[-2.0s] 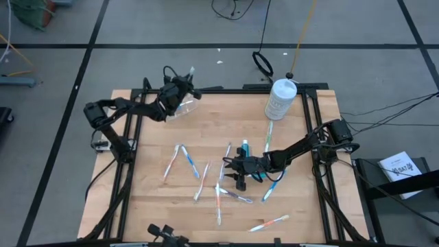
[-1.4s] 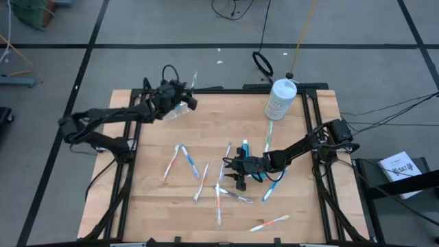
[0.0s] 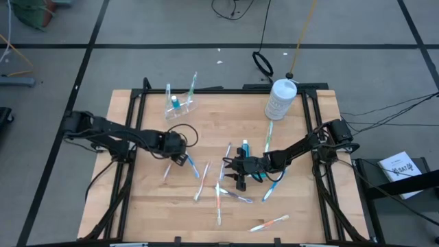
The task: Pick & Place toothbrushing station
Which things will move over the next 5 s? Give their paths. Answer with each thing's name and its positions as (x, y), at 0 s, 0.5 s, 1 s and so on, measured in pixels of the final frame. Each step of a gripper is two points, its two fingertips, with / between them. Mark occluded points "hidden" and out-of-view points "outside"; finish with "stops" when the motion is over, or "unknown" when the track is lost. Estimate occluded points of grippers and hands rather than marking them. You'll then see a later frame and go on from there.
orange toothbrush: (171, 163) hidden hidden (174, 95) (164, 95) (163, 96) stops
robot's left gripper: (173, 151)/(178, 154) (175, 151)/(177, 152) (186, 127)/(186, 128) (176, 85)/(177, 86) (162, 86)/(163, 86) (163, 94)/(164, 94) (161, 98)/(166, 99) (164, 101)/(171, 103) (168, 96)/(174, 99) (180, 105)/(185, 110) (183, 111)/(187, 116)
robot's right gripper: (224, 175)/(225, 168) (224, 175)/(225, 168) (224, 175)/(225, 168) (225, 175)/(225, 168) (225, 175)/(225, 168) (225, 175)/(225, 168) (225, 175)/(225, 168) (225, 175)/(225, 168) (224, 175)/(224, 169) (242, 174)/(242, 167) (243, 151)/(247, 145)

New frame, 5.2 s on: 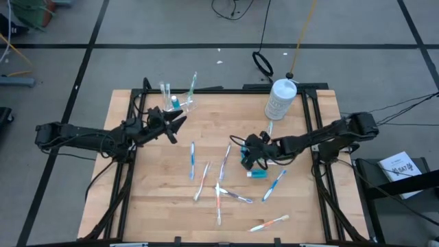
teal toothpaste tube: (245, 149) (246, 150) (247, 151) (248, 151) (248, 151) (241, 151) (228, 145) (234, 143) (239, 149) (239, 155) (240, 159)
robot's left gripper: (183, 111)/(187, 116) (183, 111)/(187, 116) (183, 110)/(187, 116) (183, 110)/(187, 116) (183, 110)/(187, 116) (183, 110)/(186, 116) (194, 121)/(196, 127) (220, 137)/(221, 146) (222, 145)/(223, 154) (229, 145)/(228, 154) (233, 151)/(231, 159)
robot's right gripper: (241, 150)/(245, 145) (242, 141)/(247, 137) (242, 140)/(247, 138) (241, 142)/(246, 140) (241, 143)/(245, 141) (230, 143)/(232, 141) (217, 136)/(218, 132) (224, 136)/(224, 132) (229, 150)/(228, 147) (228, 153)/(227, 150) (229, 155)/(228, 152)

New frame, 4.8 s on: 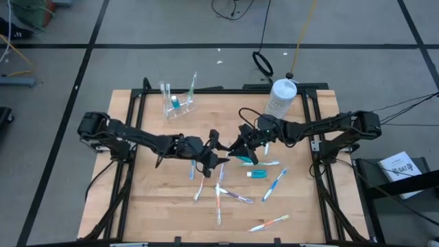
teal toothpaste tube: (240, 158) (240, 158) (240, 157) (240, 157) (239, 157) (243, 165) (242, 166) (242, 165) (241, 160) (238, 151) (238, 149)
robot's left gripper: (232, 150)/(230, 159) (234, 148)/(232, 157) (235, 149)/(233, 158) (233, 145)/(232, 154) (222, 146)/(224, 155) (235, 160)/(234, 170) (240, 154)/(238, 164) (239, 155)/(238, 165) (235, 148)/(236, 158) (237, 142)/(238, 158) (238, 140)/(239, 155)
robot's right gripper: (229, 155)/(228, 151) (228, 155)/(227, 151) (228, 154)/(226, 151) (228, 152)/(227, 148) (228, 152)/(226, 149) (234, 167)/(231, 163) (232, 165)/(230, 161) (232, 165)/(229, 161) (232, 158)/(230, 154) (230, 152)/(228, 147) (229, 151)/(228, 146)

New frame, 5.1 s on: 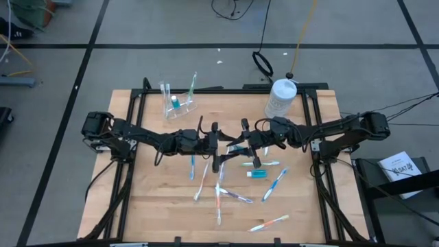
teal toothpaste tube: (237, 148) (237, 147) (237, 146) (235, 143) (225, 134) hidden hidden hidden hidden hidden hidden
robot's left gripper: (238, 140)/(239, 154) (238, 142)/(238, 154) (238, 142)/(238, 150) (235, 138)/(237, 147) (208, 112)/(212, 119) (185, 98)/(192, 103) (183, 95)/(188, 100) stops
robot's right gripper: (229, 151)/(228, 146) (228, 148)/(227, 144) (228, 149)/(227, 143) (229, 147)/(228, 137) (241, 130)/(244, 120) (241, 131)/(244, 121) (241, 133)/(244, 124) stops

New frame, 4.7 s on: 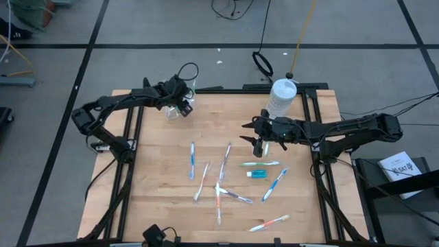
blue toothbrush: (192, 161) (192, 161) (192, 161) (192, 161) (192, 161) (192, 161) (193, 162) (193, 156) (194, 117) (193, 88) (192, 90)
orange toothbrush: (202, 181) (202, 181) (202, 181) (202, 181) (202, 181) (203, 181) (206, 181) (213, 179) stops
robot's left gripper: (179, 97)/(185, 103) (179, 95)/(185, 101) (188, 101)/(193, 106) (204, 135)/(207, 141) (202, 157)/(202, 165) (191, 157)/(185, 163) (201, 162)/(195, 166) (201, 155)/(201, 156) (204, 101)/(205, 101) (195, 82)/(195, 82) (192, 83)/(194, 84)

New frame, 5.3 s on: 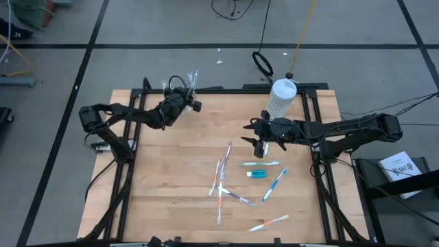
orange toothbrush: (215, 178) (215, 178) (215, 178) (215, 178) (215, 178) (215, 178) (213, 178) (198, 154) (184, 130) (171, 109) (168, 103)
robot's left gripper: (190, 88)/(193, 90) (186, 98)/(191, 100) (187, 91)/(192, 94) (210, 139)/(211, 144) (216, 174)/(214, 181) (219, 180)/(211, 186) (211, 183)/(208, 185) (201, 173)/(201, 173) (194, 133)/(194, 133) (178, 98)/(178, 98) (170, 96)/(170, 96)

